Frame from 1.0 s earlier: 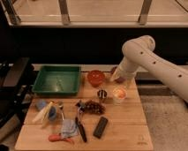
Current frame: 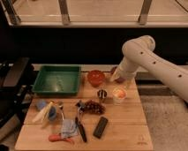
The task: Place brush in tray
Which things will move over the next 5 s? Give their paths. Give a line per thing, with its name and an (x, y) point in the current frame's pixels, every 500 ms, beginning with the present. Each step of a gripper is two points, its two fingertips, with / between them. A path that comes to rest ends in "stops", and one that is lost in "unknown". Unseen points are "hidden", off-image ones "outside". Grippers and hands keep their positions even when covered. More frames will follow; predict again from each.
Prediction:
robot's right gripper: (129, 88)/(112, 81) (129, 88)/(112, 81) (129, 88)/(112, 81) (129, 89)/(112, 81) (122, 100)/(104, 95) (109, 110)/(92, 108) (101, 115)/(84, 112) (101, 116)/(84, 113) (92, 116)/(76, 114) (87, 118)/(70, 116) (83, 121)/(68, 119)

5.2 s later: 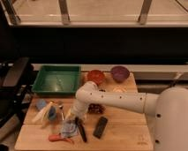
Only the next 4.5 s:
black-handled brush: (81, 122) (78, 123) (75, 124) (76, 121) (77, 112) (77, 99) (77, 87) (74, 80) (67, 80) (62, 80)
blue-grey cloth: (69, 129) (67, 129) (64, 129) (65, 129) stops
robot's right gripper: (82, 122)/(67, 120) (78, 121)/(73, 121) (77, 122)/(75, 122) (78, 120)/(76, 120) (77, 111)/(76, 110) (78, 101)/(77, 101) (80, 85)/(79, 85) (71, 77)/(70, 77) (62, 79)/(61, 78) (64, 82)/(56, 78)

